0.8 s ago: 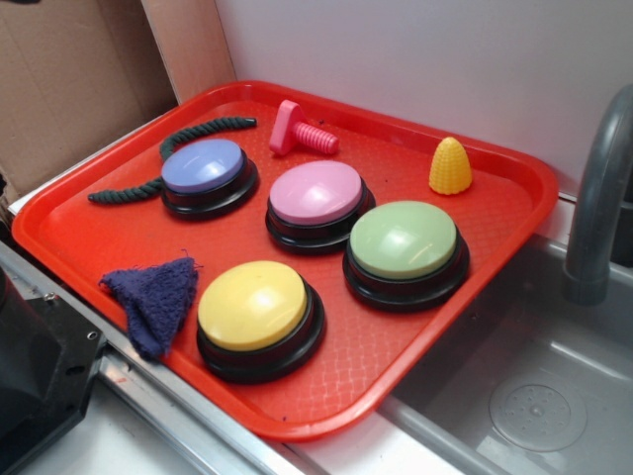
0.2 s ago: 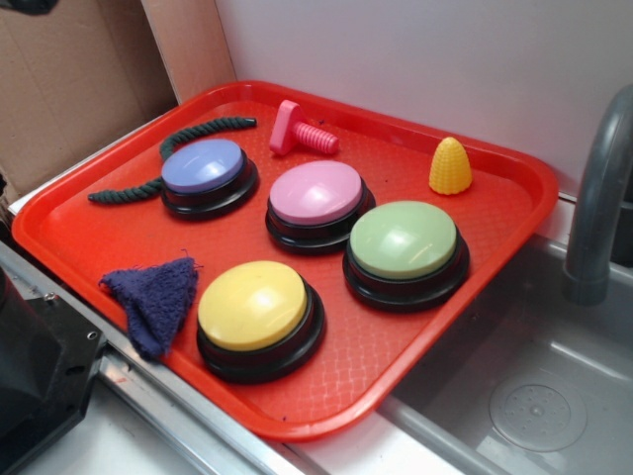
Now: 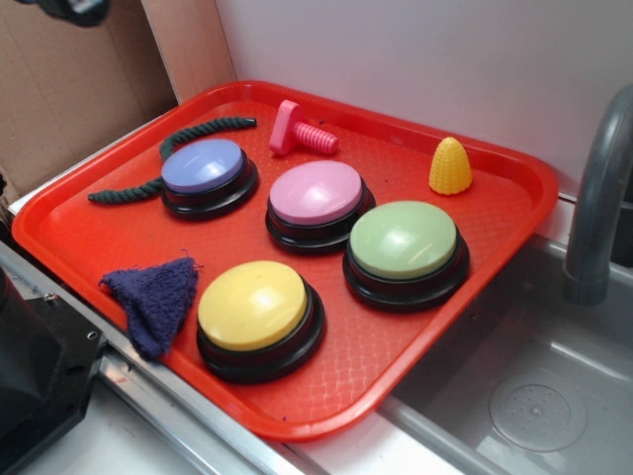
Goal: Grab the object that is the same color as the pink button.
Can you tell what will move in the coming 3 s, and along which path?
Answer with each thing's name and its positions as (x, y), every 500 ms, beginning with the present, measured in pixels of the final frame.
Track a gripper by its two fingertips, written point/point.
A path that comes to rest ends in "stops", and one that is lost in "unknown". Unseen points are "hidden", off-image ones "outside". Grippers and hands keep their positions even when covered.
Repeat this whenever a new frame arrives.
pink plastic screw: (302, 132) (302, 132) (302, 131) (303, 129) (304, 127) (282, 92) (260, 57)
robot's right gripper: (45, 3)/(97, 20) (156, 36)/(213, 53) (230, 93)/(284, 110) (258, 128)/(306, 148) (273, 129)/(303, 142) (276, 130)/(297, 138) (246, 92)/(269, 99)

